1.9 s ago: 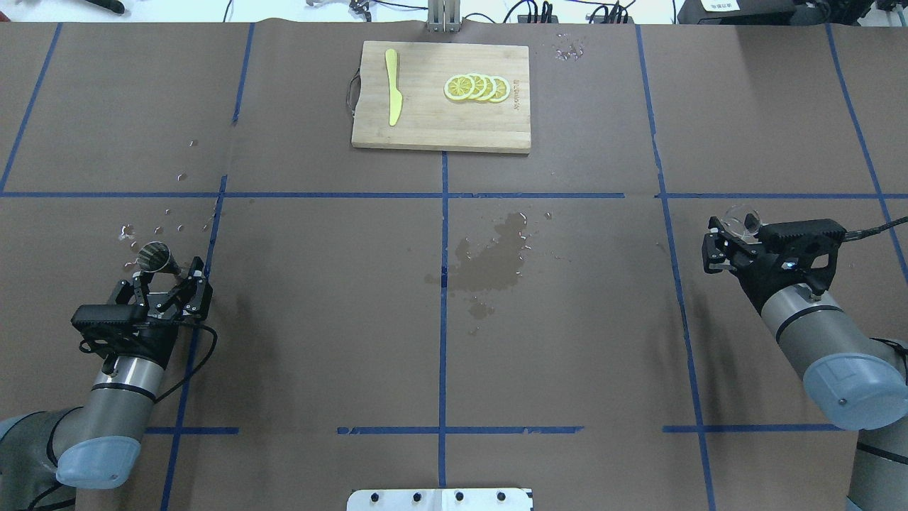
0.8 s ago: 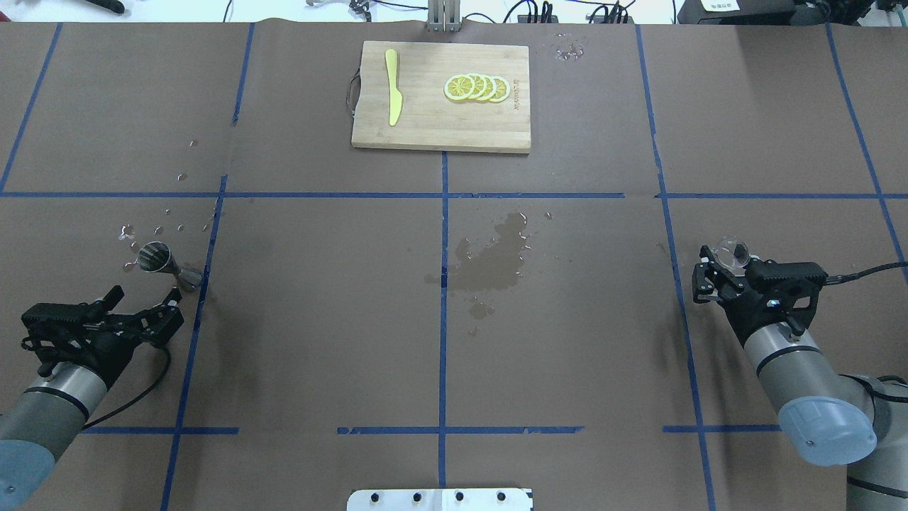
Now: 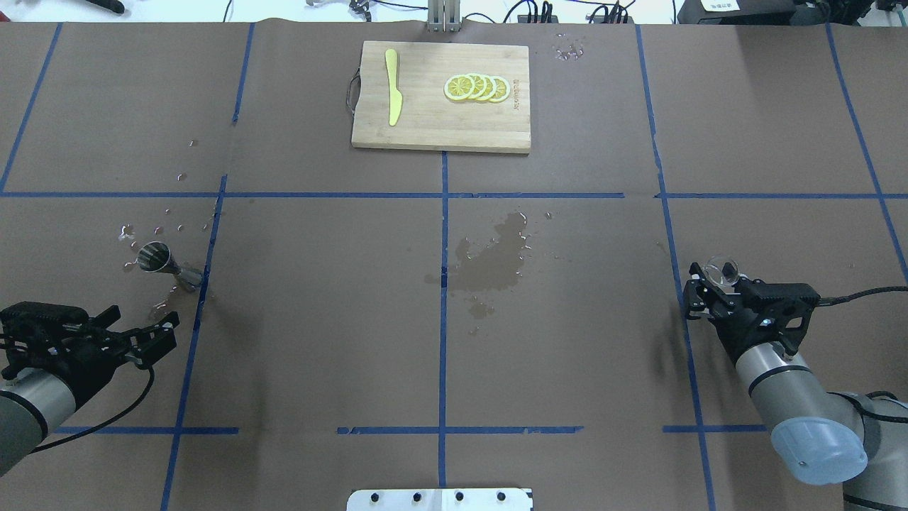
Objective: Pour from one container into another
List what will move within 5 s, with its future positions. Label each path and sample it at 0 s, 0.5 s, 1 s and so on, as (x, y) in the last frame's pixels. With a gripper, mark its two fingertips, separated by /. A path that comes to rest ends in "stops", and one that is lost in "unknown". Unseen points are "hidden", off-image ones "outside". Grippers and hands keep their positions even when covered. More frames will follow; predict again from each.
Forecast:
small clear glass cup: (719, 277) (718, 283) (717, 290) stops
robot's left gripper: (123, 308)/(178, 315) (117, 308)/(173, 316) (117, 306)/(173, 314) (118, 306)/(173, 314) (120, 306)/(175, 314) (118, 302)/(174, 310) (116, 297)/(172, 306) (116, 296)/(172, 305) (118, 294)/(174, 305) (100, 285)/(156, 299) (73, 272)/(131, 288)
robot's right gripper: (692, 265)/(721, 265) (688, 277)/(716, 277) (686, 281)/(714, 281) (688, 283)/(715, 283) (683, 284)/(722, 284) (678, 286)/(729, 286) (677, 285)/(726, 286) (681, 285)/(732, 285) (699, 287)/(752, 287) (695, 316)/(745, 313) (709, 345)/(758, 338)

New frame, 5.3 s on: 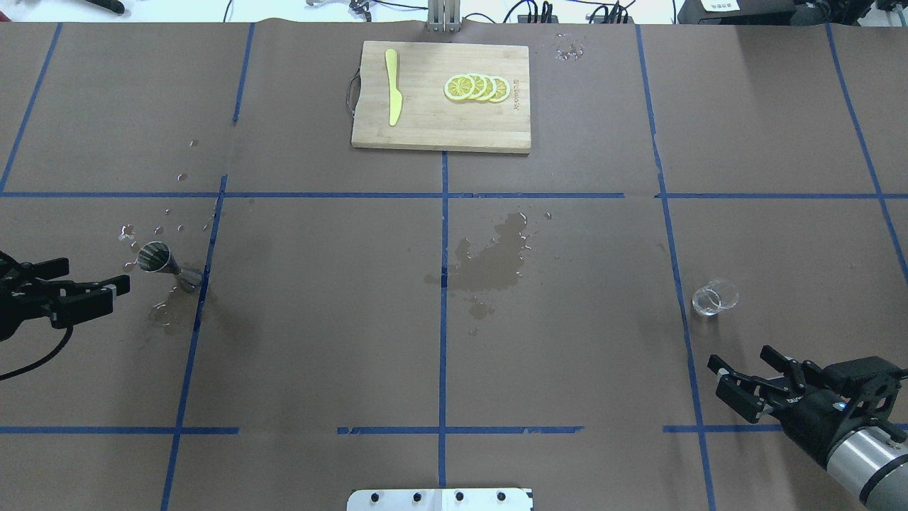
robot's left gripper: (70, 263)/(127, 280) (52, 226)/(107, 250) (63, 195)/(116, 219) (42, 150)/(89, 173) outside/(45, 116) outside outside outside outside outside outside
robot's right gripper: (709, 357)/(758, 348) (698, 351)/(750, 342) (715, 280)/(773, 274) (777, 215)/(838, 204) (901, 205)/outside outside outside outside outside outside outside

